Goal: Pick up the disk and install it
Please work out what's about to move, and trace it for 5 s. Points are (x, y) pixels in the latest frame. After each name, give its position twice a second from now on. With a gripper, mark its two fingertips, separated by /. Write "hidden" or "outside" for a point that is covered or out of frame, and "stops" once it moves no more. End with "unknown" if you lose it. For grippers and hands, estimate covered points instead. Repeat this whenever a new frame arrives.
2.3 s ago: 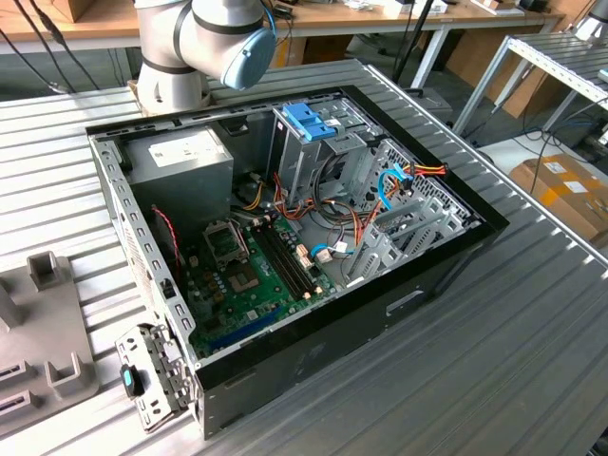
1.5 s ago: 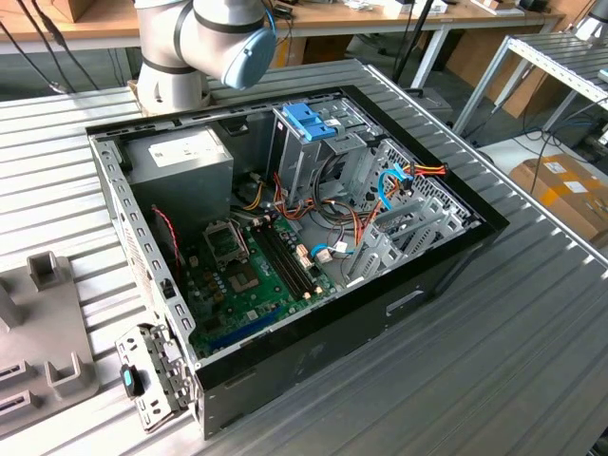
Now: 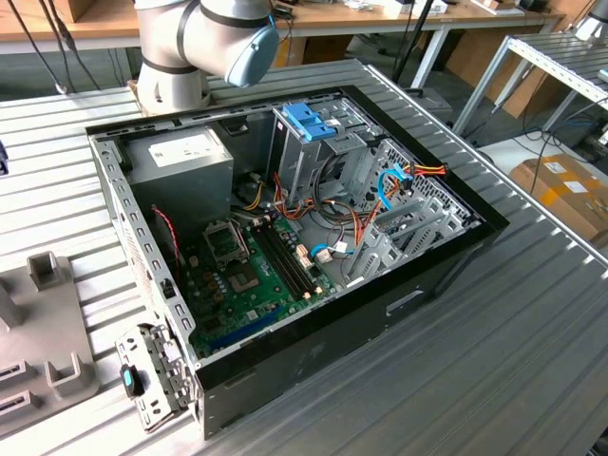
hard disk in blue caddy: (2, 158) (7, 133) (13, 111) (19, 90) (34, 87) (49, 83) (65, 80) (86, 77) (108, 74) (129, 71) (173, 67)
gripper: outside outside outside outside outside (25, 28)/(29, 44) (51, 27)/(56, 42) (78, 25)/(84, 39) (101, 23)/(107, 37) (132, 21)/(140, 35) (176, 18)/(185, 31)

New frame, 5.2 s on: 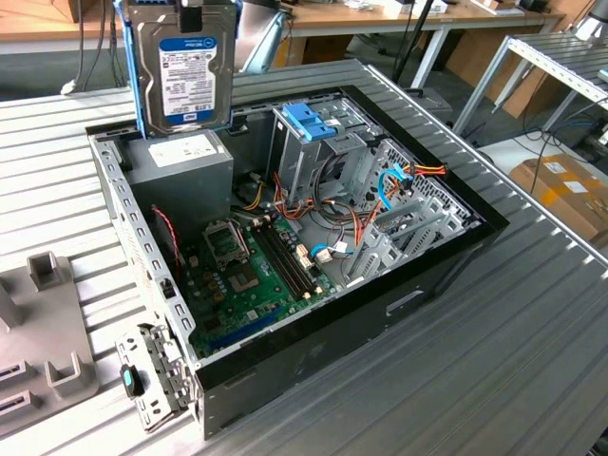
hard disk in blue caddy: (181, 66) (217, 64) (247, 61) (268, 59) (289, 57) (308, 55) (325, 54) (331, 54) (336, 54) (342, 53) (346, 56)
gripper: (186, 18)/(195, 30) (221, 16)/(231, 28) (249, 14)/(259, 26) (270, 13)/(280, 24) (294, 12)/(304, 22) (311, 11)/(321, 21) (332, 10)/(343, 20) (346, 9)/(357, 19) (346, 9)/(357, 19) (348, 10)/(359, 19) (352, 13)/(364, 23)

